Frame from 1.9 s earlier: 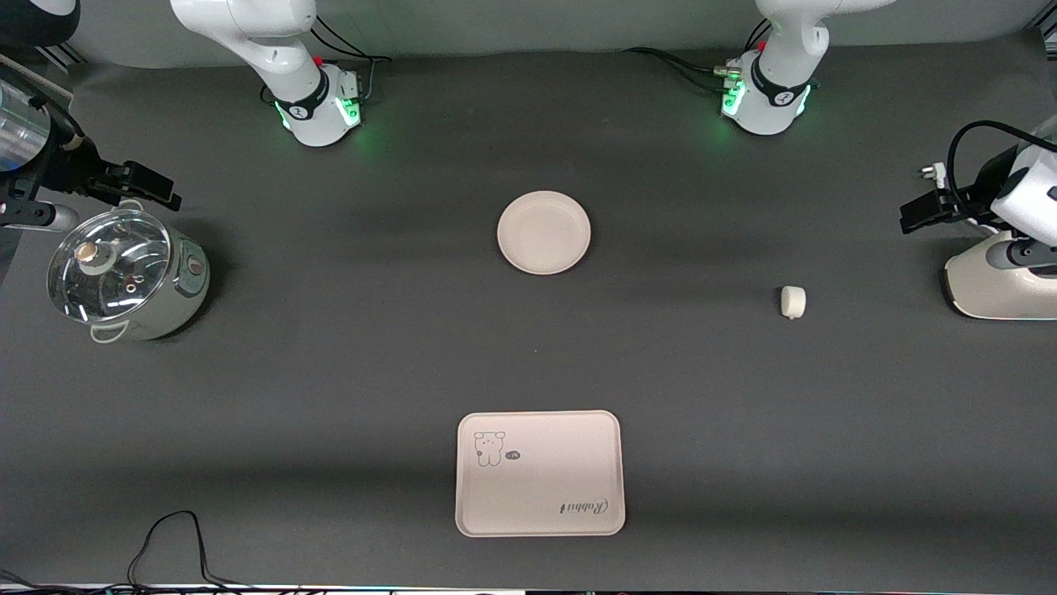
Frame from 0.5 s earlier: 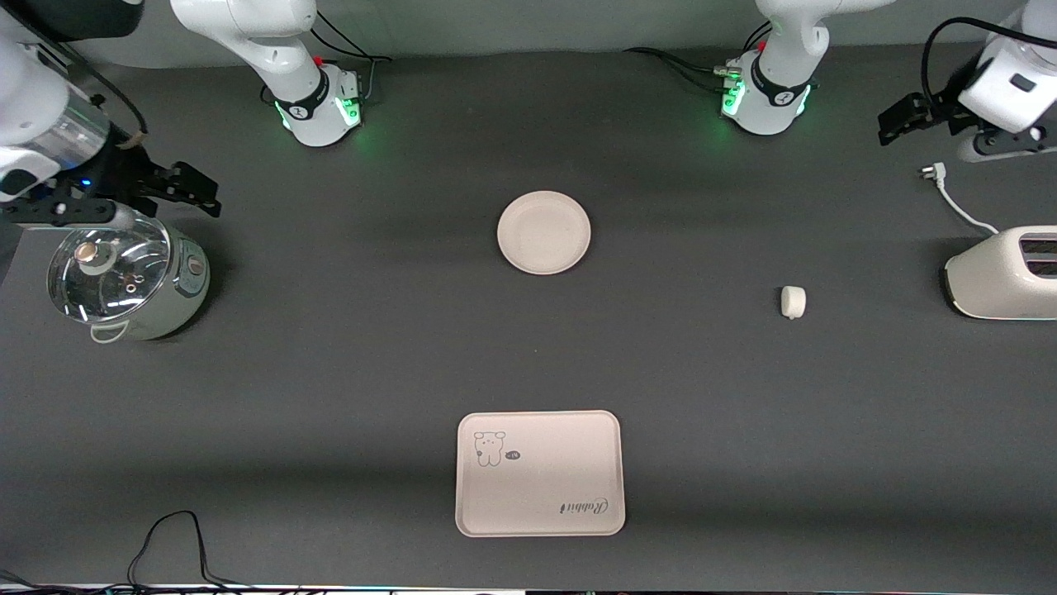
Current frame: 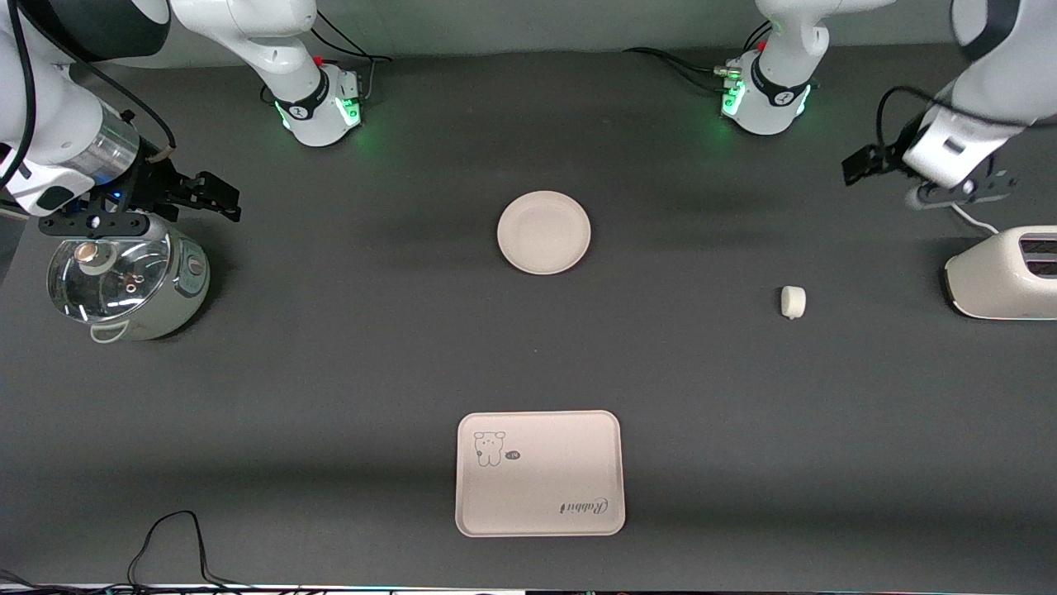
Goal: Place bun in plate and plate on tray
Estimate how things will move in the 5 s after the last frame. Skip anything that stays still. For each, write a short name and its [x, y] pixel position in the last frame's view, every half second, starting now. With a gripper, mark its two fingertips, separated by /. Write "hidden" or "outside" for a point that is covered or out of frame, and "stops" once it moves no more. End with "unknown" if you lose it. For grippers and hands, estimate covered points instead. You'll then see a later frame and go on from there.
small white bun: [793, 302] [793, 302] [793, 302] [793, 302] [793, 302] [790, 305] [810, 299] [867, 256] hidden hidden hidden
robot's left gripper: [847, 182]/[903, 174] [800, 258]/[846, 252] [775, 288]/[817, 283] [765, 293]/[806, 292] [770, 295]/[809, 297] [779, 297]/[794, 298] [804, 292]/[808, 292] [866, 246]/[871, 246] [759, 218]/[764, 218] [582, 209]/[587, 209] [538, 227]/[544, 227]
robot's right gripper: [179, 216]/[237, 216] [192, 215]/[247, 215] [208, 219]/[259, 219] [214, 218]/[264, 218] [215, 221]/[265, 220] [217, 220]/[267, 219] [219, 220]/[269, 218] [221, 221]/[272, 219] [220, 219]/[270, 217] [208, 213]/[261, 212] [204, 214]/[258, 213]

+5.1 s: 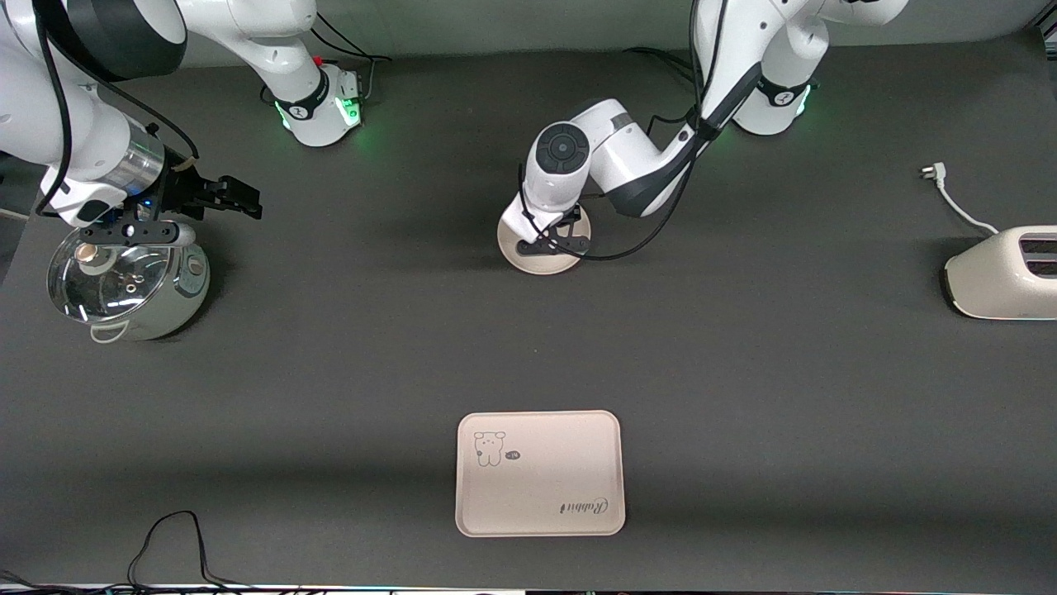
robot's left gripper: [538, 229]/[543, 229] [540, 225]/[546, 225] [528, 226]/[557, 224] [522, 226]/[562, 223] [522, 226]/[562, 223] [542, 240]/[585, 232] [630, 251]/[681, 241] [778, 273]/[837, 268] [887, 261]/[949, 251] [921, 245]/[992, 235] [906, 239]/[975, 233]
robot's right gripper: [204, 214]/[258, 214] [214, 229]/[267, 228] [276, 240]/[323, 237] [332, 260]/[377, 256] [358, 262]/[403, 258] [380, 265]/[422, 258] [427, 251]/[467, 244] [470, 240]/[507, 233] [489, 232]/[510, 228] [499, 234]/[504, 233] [505, 249]/[507, 249]

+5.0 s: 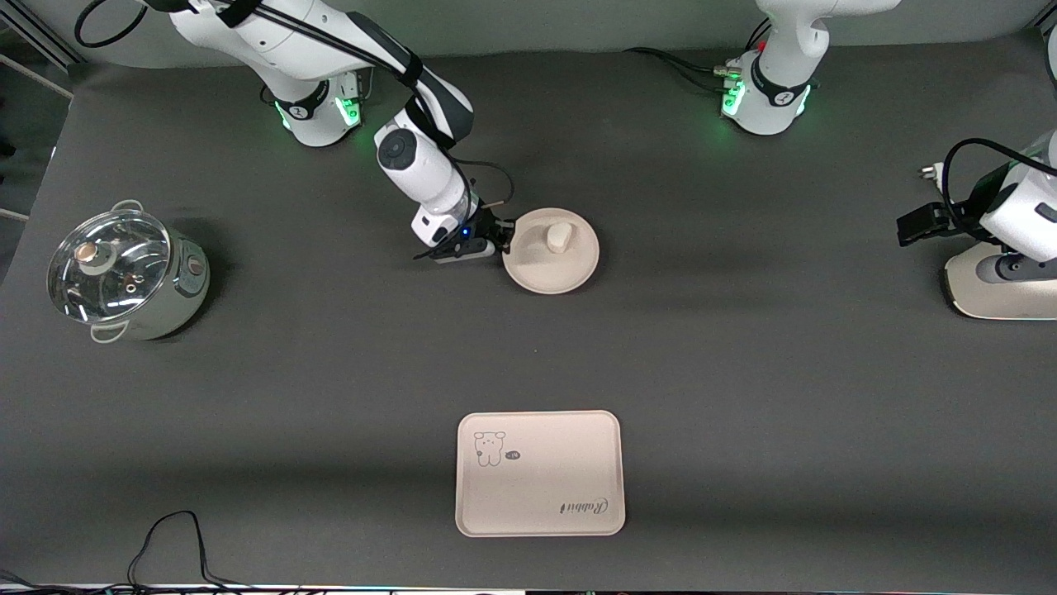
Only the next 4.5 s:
small white bun: [560, 236] [555, 288] [548, 360] [539, 431] [540, 457] stops
round beige plate: [550, 251] [544, 305] [534, 379] [524, 450] [524, 474] stops
robot's left gripper: [905, 239]/[974, 233] [900, 242]/[968, 236] [894, 247]/[962, 242] [888, 252]/[956, 247] [883, 257]/[950, 253] [880, 258]/[947, 254] [879, 258]/[946, 254] [880, 258]/[947, 254] [905, 237]/[976, 231] [921, 214]/[993, 207]
robot's right gripper: [505, 250]/[507, 250] [493, 298]/[494, 298] [481, 369]/[483, 369] [470, 444]/[471, 444] [475, 461]/[476, 461] [469, 467]/[480, 468] [428, 458]/[470, 461] [335, 421]/[386, 417] [216, 309]/[275, 307] [118, 234]/[178, 232]

